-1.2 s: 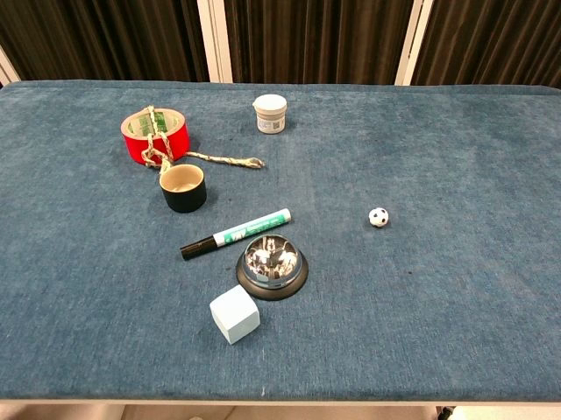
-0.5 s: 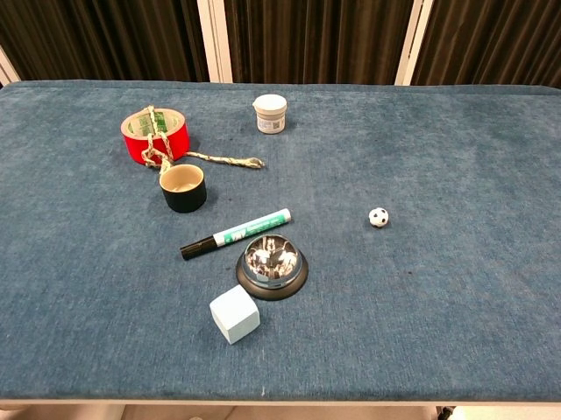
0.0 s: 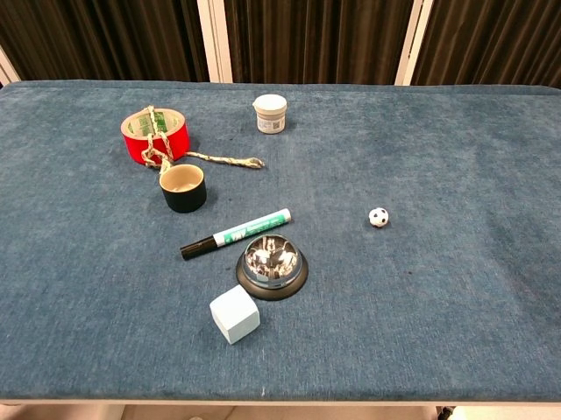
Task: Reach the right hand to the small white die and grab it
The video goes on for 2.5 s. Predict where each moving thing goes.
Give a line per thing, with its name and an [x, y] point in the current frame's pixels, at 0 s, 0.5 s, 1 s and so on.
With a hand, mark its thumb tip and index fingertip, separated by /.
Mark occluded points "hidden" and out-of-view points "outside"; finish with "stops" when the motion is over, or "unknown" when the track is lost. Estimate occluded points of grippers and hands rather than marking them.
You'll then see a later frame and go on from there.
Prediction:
small white ball with black spots: [379, 217] [379, 217] [379, 217] [378, 217] [369, 204] [328, 106]
five-fingered robot hand: outside [457, 219]/[424, 185] [398, 224]/[375, 200] [385, 226]/[373, 208] [373, 212]/[366, 195] [333, 118]/[326, 94]

